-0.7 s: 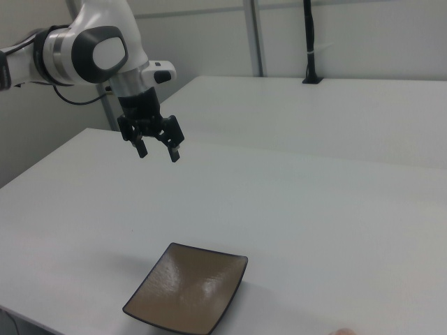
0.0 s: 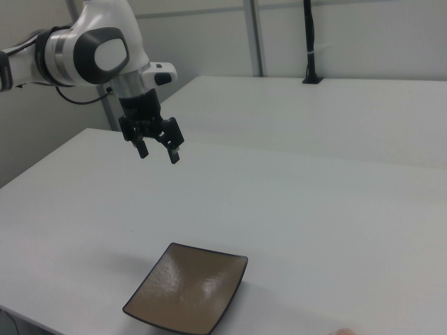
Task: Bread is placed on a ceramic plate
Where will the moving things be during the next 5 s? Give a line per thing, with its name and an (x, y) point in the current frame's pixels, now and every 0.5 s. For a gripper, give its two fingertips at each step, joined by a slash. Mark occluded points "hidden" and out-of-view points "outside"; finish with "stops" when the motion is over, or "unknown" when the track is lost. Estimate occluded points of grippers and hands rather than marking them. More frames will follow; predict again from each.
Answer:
oval bread roll: (342, 333) (342, 333) (342, 333) (342, 333) (342, 333) (342, 333) (341, 332) (330, 318) (318, 304) (291, 292) (248, 285)
gripper: (175, 162)/(146, 157) (181, 163)/(153, 158) (240, 180)/(207, 175) (299, 225)/(258, 219) (340, 301)/(293, 292) outside/(300, 328) outside outside outside/(329, 333) (292, 263)/(273, 258) (248, 245)/(230, 240)

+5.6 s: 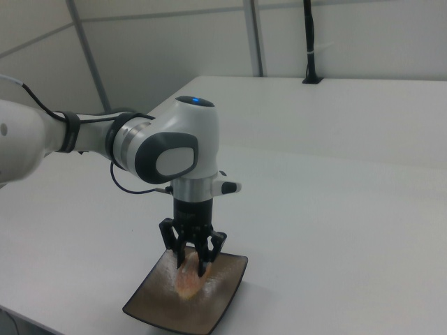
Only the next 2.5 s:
oval bread roll: (192, 275) (182, 287) stops
gripper: (202, 274)/(183, 268) (204, 274)/(169, 264) (211, 254)/(176, 243) (210, 181)/(179, 167) (187, 152)/(158, 149) (183, 149)/(153, 146)

